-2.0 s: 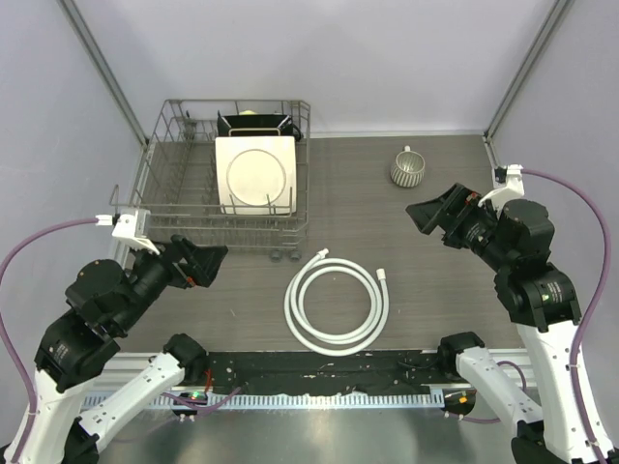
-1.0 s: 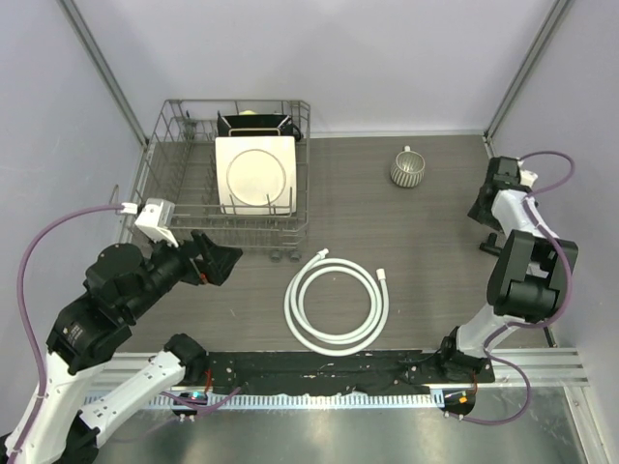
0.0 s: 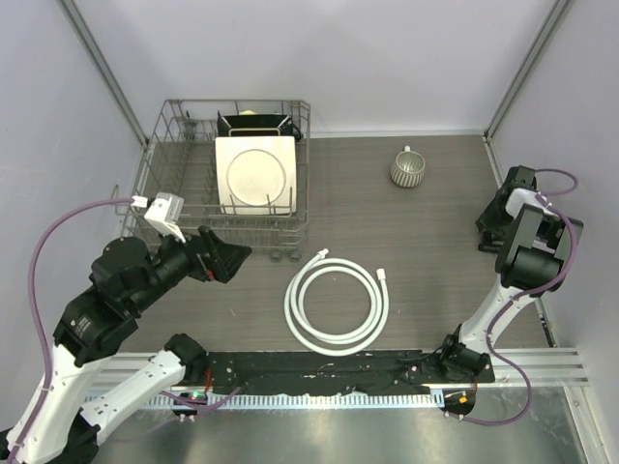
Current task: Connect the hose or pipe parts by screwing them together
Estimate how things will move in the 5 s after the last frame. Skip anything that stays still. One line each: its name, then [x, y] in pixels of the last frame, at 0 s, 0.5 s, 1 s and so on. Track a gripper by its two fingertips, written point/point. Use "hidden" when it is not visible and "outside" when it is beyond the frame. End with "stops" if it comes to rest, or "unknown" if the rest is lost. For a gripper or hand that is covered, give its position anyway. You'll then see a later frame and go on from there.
black pipe fitting: [507, 246] [446, 205] [366, 206] [328, 227] [317, 231] [308, 237] [297, 242] [301, 236] [299, 233] [297, 231] [288, 243]
robot's left gripper: [222, 239]/[252, 246] [221, 242]/[252, 246] [258, 248]/[283, 252] [300, 240]/[317, 239] [310, 241]/[328, 241] [314, 245]/[317, 245] [306, 240]/[309, 240] [309, 232]/[311, 234] [309, 229]/[310, 231] [308, 227]/[310, 229] [294, 233]/[297, 235]
robot's right gripper: [482, 233]/[493, 240] [437, 211]/[443, 212] [350, 195]/[354, 193] [317, 217]/[320, 215] [311, 223]/[315, 222] [303, 228]/[307, 227] [337, 223]/[351, 214] [323, 228]/[325, 227] [322, 229]/[322, 228] [321, 227]/[320, 226] [318, 236]/[318, 235]

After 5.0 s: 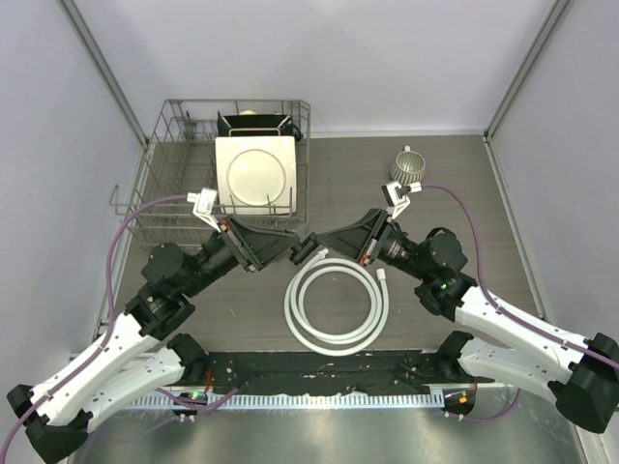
black pipe fitting: [287, 244] [285, 252] [285, 250] [283, 242] [281, 234] [285, 237] [291, 242] [302, 246] [334, 246] [367, 246] [400, 244]
robot's left gripper: [294, 233]/[297, 235] [289, 241]/[290, 241] [288, 239]/[289, 238] [281, 224]/[283, 223] [283, 226]/[284, 223] [283, 231]/[284, 227] [289, 234]/[290, 231] [297, 236]/[298, 232] [301, 237]/[302, 233] [286, 235]/[300, 223] [286, 237]/[310, 233]
robot's right gripper: [318, 236]/[318, 236] [315, 246]/[315, 245] [327, 247]/[335, 226] [324, 251]/[336, 219] [302, 252]/[307, 228] [295, 252]/[294, 238] [293, 248]/[292, 240] [297, 251]/[296, 244] [300, 252]/[299, 244] [306, 256]/[310, 245] [395, 229]/[407, 228]

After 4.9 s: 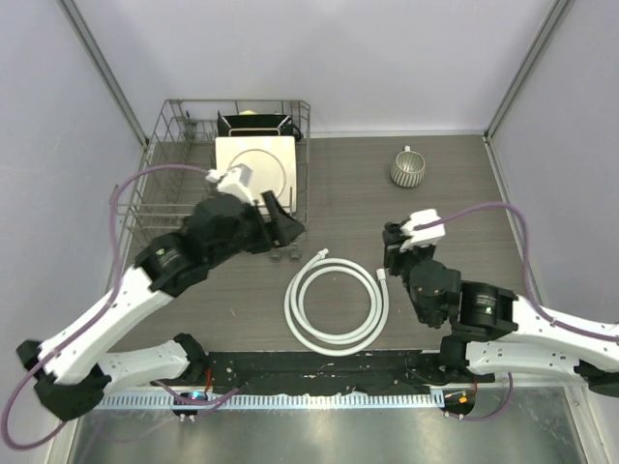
black pipe fitting: [394, 246] [430, 236] [477, 237] [493, 240] [494, 241] [500, 242] [491, 243] [450, 246] [398, 288] [419, 263] [451, 236]
robot's left gripper: [280, 233]/[303, 228] [347, 260]/[371, 261] [373, 277]/[395, 276] [377, 274]/[395, 273] [376, 273]/[390, 272] [377, 273]/[384, 273] [391, 249]/[397, 249] [391, 275]/[392, 278] [360, 313]/[357, 318] [369, 275]/[370, 282] [369, 281]/[392, 303]
robot's right gripper: [387, 232]/[399, 229] [417, 220]/[429, 221] [468, 222]/[479, 225] [483, 226]/[494, 229] [483, 227]/[495, 230] [489, 228]/[500, 231] [478, 230]/[489, 231] [441, 242]/[449, 234] [377, 299]/[378, 285] [385, 257]/[392, 246] [435, 232]/[446, 226]

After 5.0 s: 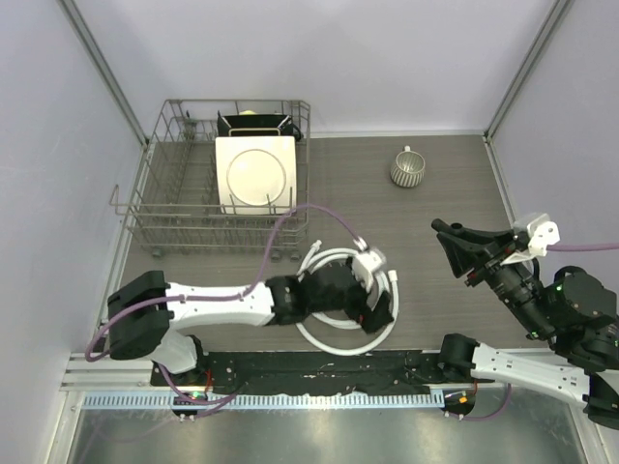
white coiled hose: [344, 301] [343, 301] [337, 302] [326, 304] [321, 305] stops
black pipe fitting: [454, 236] [470, 235] [475, 237] [476, 238] [482, 239] [509, 238] [523, 240] stops
robot's left gripper: [371, 291]/[392, 315] [354, 334]/[366, 358] [319, 328]/[330, 340] [257, 315]/[285, 325] [302, 297]/[336, 308] [381, 289]/[404, 300] [374, 303]/[395, 313] [373, 307]/[391, 317] [374, 308]/[388, 317] [373, 308]/[384, 314] [371, 308]/[384, 314]
robot's right gripper: [437, 232]/[448, 226] [454, 231]/[464, 225] [460, 233]/[470, 228] [462, 233]/[472, 228] [463, 236]/[472, 230] [493, 231]/[502, 227] [509, 233]/[517, 229] stops

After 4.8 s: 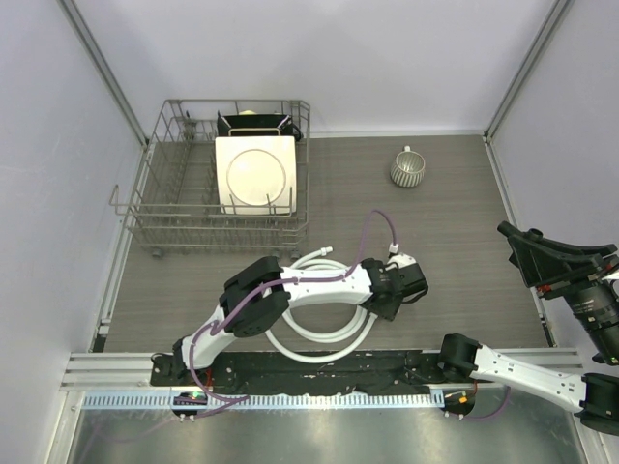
white coiled hose: [320, 305] [320, 305] [333, 305] [320, 311] [313, 315] [311, 316] [311, 316] [311, 316] [309, 314] [306, 313] [302, 310]
black pipe fitting: [524, 240] [517, 241] [489, 260] [412, 297] [376, 333] [362, 339] [354, 343] [354, 343] [351, 339] [348, 334] [342, 325]
robot's left gripper: [372, 308]/[384, 314] [375, 309]/[381, 312] [406, 296]/[410, 298] [371, 326]/[371, 332] [347, 353]/[345, 359] [340, 359]/[337, 365] [341, 359]/[338, 365] [341, 356]/[338, 362] [338, 352]/[335, 357] [332, 346]/[330, 352] [328, 340]/[327, 346]
robot's right gripper: [507, 234]/[516, 230] [500, 236]/[508, 232] [474, 258]/[481, 249] [393, 294]/[396, 280] [367, 348]/[362, 335] [354, 352]/[347, 339] [348, 356]/[340, 345] [349, 357]/[342, 345] [346, 354]/[339, 342] [338, 349]/[334, 337] [332, 343]/[332, 332]

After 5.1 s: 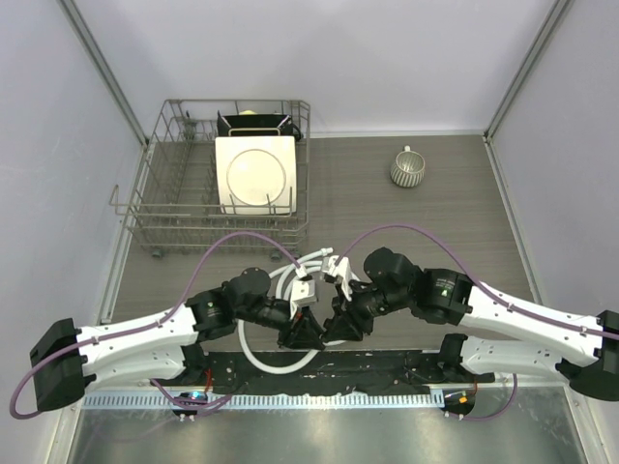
white coiled hose: [301, 309] [300, 306] [300, 305] [298, 303] [296, 302] stops
black pipe fitting: [340, 322] [335, 310] [335, 303] [337, 297] [336, 290] [334, 282] [333, 280] [334, 282] [337, 285] [341, 288] [345, 292]
robot's left gripper: [325, 336]/[325, 342] [320, 324]/[321, 330] [319, 315]/[321, 321] [317, 309]/[320, 314] [313, 297]/[317, 302] [311, 288]/[314, 293] [311, 280]/[314, 285] [311, 280]/[315, 284] [317, 279]/[329, 292] [309, 280]/[331, 306] [287, 280]/[307, 308]
robot's right gripper: [329, 339]/[330, 329] [322, 324]/[328, 318] [321, 313]/[329, 311] [320, 305]/[328, 306] [317, 294]/[325, 297] [315, 287]/[322, 290] [318, 280]/[323, 285] [319, 278]/[324, 284] [319, 282]/[323, 288] [328, 281]/[332, 288] [333, 285]/[337, 290]

